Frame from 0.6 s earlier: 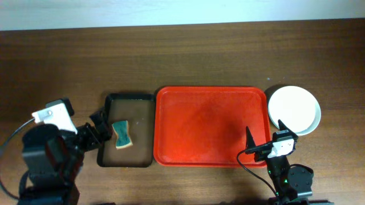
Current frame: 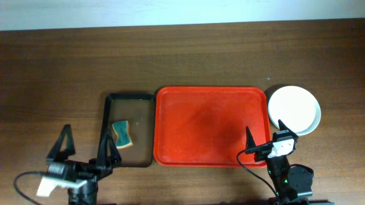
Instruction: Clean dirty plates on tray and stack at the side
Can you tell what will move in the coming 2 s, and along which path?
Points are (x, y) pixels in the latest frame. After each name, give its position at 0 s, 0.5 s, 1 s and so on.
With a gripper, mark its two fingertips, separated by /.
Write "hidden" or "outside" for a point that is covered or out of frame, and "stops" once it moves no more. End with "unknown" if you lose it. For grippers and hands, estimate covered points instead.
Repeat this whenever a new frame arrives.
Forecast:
robot's left gripper: (67, 123)/(105, 127) (97, 131)/(125, 128) stops

